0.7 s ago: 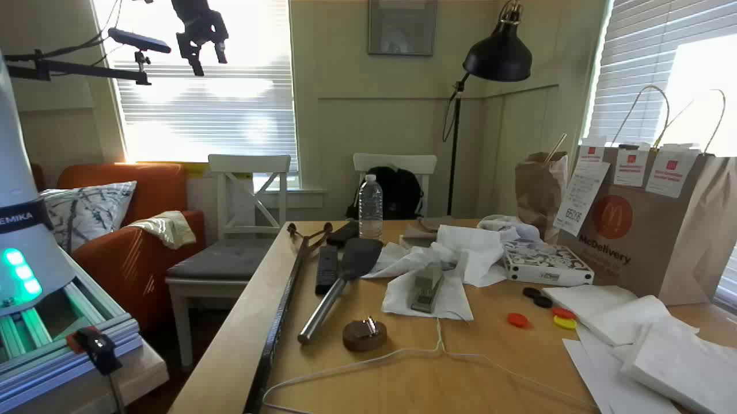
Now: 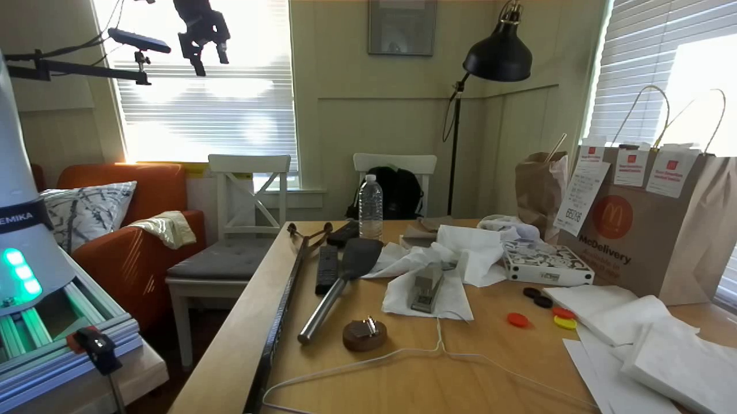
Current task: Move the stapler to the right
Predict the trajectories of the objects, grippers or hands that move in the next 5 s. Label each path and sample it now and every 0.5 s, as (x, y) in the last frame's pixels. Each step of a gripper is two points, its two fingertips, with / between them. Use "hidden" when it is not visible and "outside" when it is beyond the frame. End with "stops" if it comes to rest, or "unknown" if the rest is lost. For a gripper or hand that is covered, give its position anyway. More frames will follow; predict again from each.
gripper: (224, 65)/(203, 77) (272, 84)/(253, 92) (313, 107)/(291, 111) (342, 132)/(312, 132) (359, 143)/(327, 142) (380, 137)/(345, 146) (396, 181)/(360, 187) (422, 199)/(382, 202) (438, 236)/(396, 234) (441, 237)/(399, 236) (434, 244)/(393, 241)

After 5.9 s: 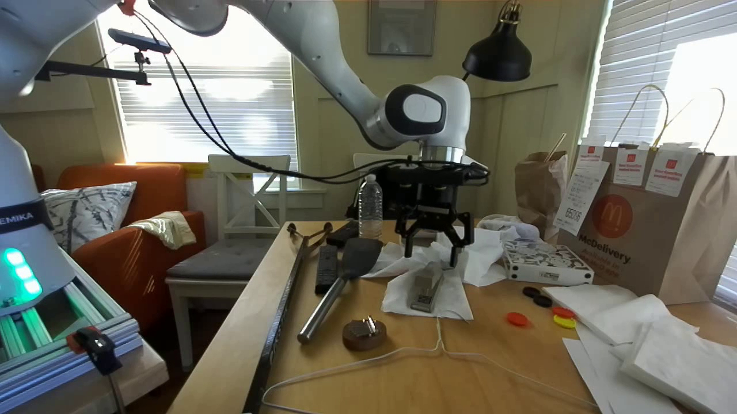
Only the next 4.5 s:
grey stapler: (426, 287) (426, 287) (432, 283) (432, 258) (434, 258) (443, 286) (453, 319) (463, 352) (463, 372) (463, 375)
gripper: (450, 265)/(409, 257) (448, 278)/(421, 272) (444, 282)/(428, 278) (449, 256)/(433, 251) (442, 261)/(430, 252) (472, 278)/(463, 269) (477, 315)/(472, 303) (473, 363)/(471, 347) (469, 381)/(468, 364) (506, 344)/(490, 307)

